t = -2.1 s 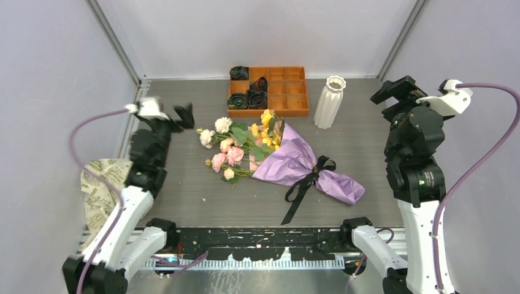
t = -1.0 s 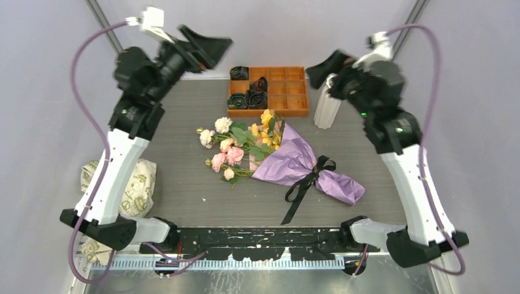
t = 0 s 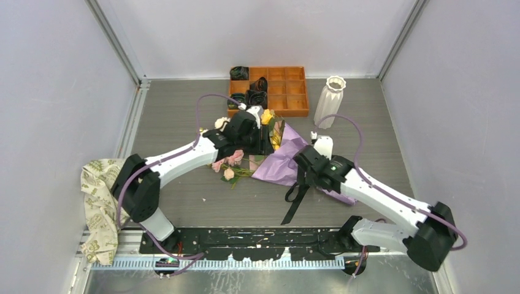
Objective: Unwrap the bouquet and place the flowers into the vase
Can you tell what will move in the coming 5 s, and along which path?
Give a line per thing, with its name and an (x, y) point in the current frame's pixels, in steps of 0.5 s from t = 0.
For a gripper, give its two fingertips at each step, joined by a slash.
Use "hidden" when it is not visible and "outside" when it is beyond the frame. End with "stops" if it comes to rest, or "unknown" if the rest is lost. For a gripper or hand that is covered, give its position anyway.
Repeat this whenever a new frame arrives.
bunch of pink, white and yellow flowers: (250, 149) (248, 149) (234, 146) (227, 145) stops
purple and pink wrapping paper: (304, 165) (302, 165) (277, 165) (265, 165) (265, 165) (265, 165) (265, 165) (266, 162) (266, 161) (264, 165) (263, 166)
black ribbon: (307, 184) (304, 185) (281, 183) (270, 181) (270, 181) (270, 181) (269, 180) (271, 174) (277, 171) (280, 178) (280, 179)
robot's left gripper: (261, 149)/(272, 149) (239, 134)/(253, 135) (225, 136)/(241, 136) (227, 144)/(242, 144) (244, 155)/(254, 155) (244, 161)/(253, 160) (244, 162)/(253, 161) (244, 162)/(252, 161) (246, 159)/(254, 158) (231, 146)/(244, 147) (256, 180)/(264, 184)
robot's right gripper: (304, 177)/(325, 179) (300, 166)/(317, 165) (276, 161)/(279, 161) (270, 150)/(285, 149) (276, 161)/(286, 161) (271, 160)/(279, 160) (273, 162)/(274, 162) (277, 126)/(277, 126) (320, 109)/(320, 109) (341, 116)/(355, 120) (330, 121)/(346, 127)

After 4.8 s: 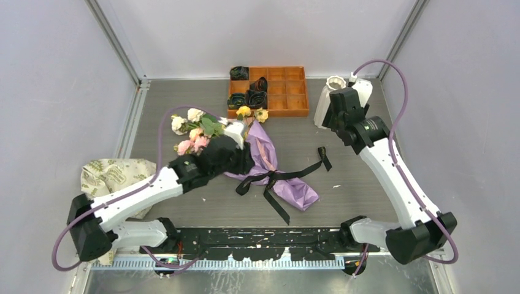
black ribbon: (280, 179) (280, 179) (280, 179) (280, 178) (268, 169) (229, 169) (226, 183) (229, 185) (240, 183) stops
robot's left gripper: (245, 161)/(254, 163) (257, 186)/(265, 191) (265, 186)/(274, 191) (266, 182)/(267, 183) (228, 154)/(229, 154) (171, 151)/(176, 150) (180, 154)/(188, 154) (223, 161)/(233, 163) (251, 171)/(261, 173) (266, 184)/(269, 185) (268, 176)/(273, 177)
robot's right gripper: (331, 119)/(348, 124) (328, 126)/(343, 131) (326, 129)/(341, 134) (323, 132)/(338, 137) (300, 140)/(315, 143) (275, 156)/(290, 155) (269, 167)/(283, 166) (274, 161)/(289, 159) (299, 150)/(314, 150) (298, 148)/(312, 150) (294, 153)/(309, 155)

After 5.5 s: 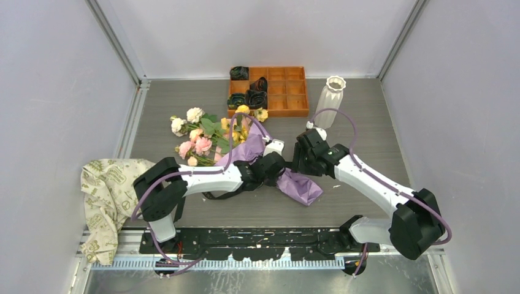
black ribbon: (241, 183) (240, 184) (237, 182) (236, 181) (228, 156) (178, 139) (133, 131) (88, 121) (109, 129) (130, 138) (149, 145)
robot's left gripper: (270, 174)/(275, 175) (273, 174)/(277, 175) (267, 174)/(268, 174) (237, 174)/(238, 174) (180, 132)/(181, 132) (106, 97)/(107, 96) (51, 65)/(53, 63) (7, 55)/(9, 54) (36, 52)/(39, 50) (104, 26)/(108, 25) (102, 92)/(111, 85)
robot's right gripper: (293, 170)/(307, 172) (292, 180)/(304, 182) (290, 183)/(302, 185) (290, 182)/(303, 184) (290, 182)/(303, 184) (290, 182)/(303, 183) (287, 177)/(300, 178) (286, 176)/(299, 177) stops

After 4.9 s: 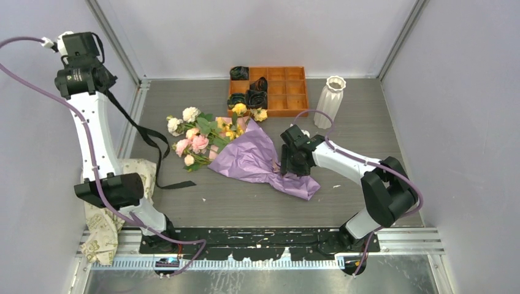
purple and pink wrapping paper: (262, 162) (261, 162) (261, 163) (260, 166) (257, 173) (249, 180) (244, 185) (244, 188) (244, 191) (252, 190) (258, 189)
robot's left gripper: (99, 87)/(104, 83) (128, 109)/(143, 96) (128, 124)/(145, 115) (136, 133)/(152, 123) (144, 139)/(158, 129) (155, 148)/(167, 138) (175, 156)/(184, 148) (194, 168)/(205, 163) (218, 177)/(227, 176) (238, 181)/(245, 181) (246, 181)/(253, 181)
robot's right gripper: (284, 174)/(297, 175) (278, 163)/(295, 163) (265, 156)/(284, 153) (273, 158)/(273, 158) (238, 204)/(238, 204) (231, 219)/(245, 204) (247, 190)/(266, 177) (248, 199)/(262, 187) (271, 174)/(271, 174) (310, 145)/(310, 145) (322, 143)/(325, 143)

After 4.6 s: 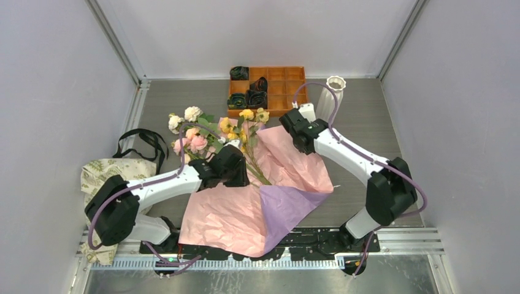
robot's left gripper: (241, 182)/(248, 181) (250, 182)/(257, 182) (271, 184)/(278, 185) (312, 211)/(317, 216) (323, 227)/(328, 232) (317, 210)/(323, 216) (234, 126)/(253, 130) (224, 130)/(244, 133) (219, 129)/(239, 131) stops
robot's right gripper: (314, 146)/(314, 146) (322, 144)/(329, 143) (330, 126)/(342, 129) (353, 111)/(368, 117) (349, 110)/(367, 118) (334, 108)/(360, 116) (324, 91)/(350, 99) (323, 83)/(347, 91) (325, 86)/(348, 93) (322, 90)/(344, 98) (322, 90)/(341, 96)

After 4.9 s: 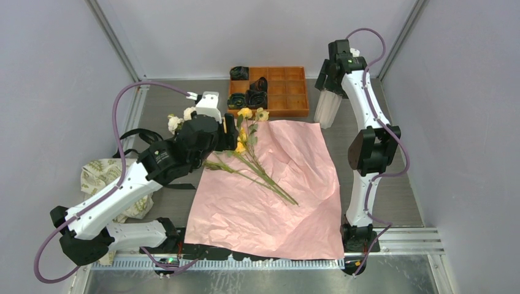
white ribbed vase: (329, 102) (329, 102) (328, 104) (325, 107) (318, 113) (314, 116) (309, 121) (306, 124) (316, 120) (324, 120) (324, 121)
robot's right gripper: (322, 90)/(342, 97) (322, 91)/(341, 97) (322, 95)/(342, 101) (318, 99)/(337, 105) (308, 109)/(328, 113) (305, 110)/(326, 114) (299, 115)/(320, 117) (297, 116)/(318, 118) (307, 114)/(328, 115) (316, 110)/(336, 115) (313, 111)/(336, 117)

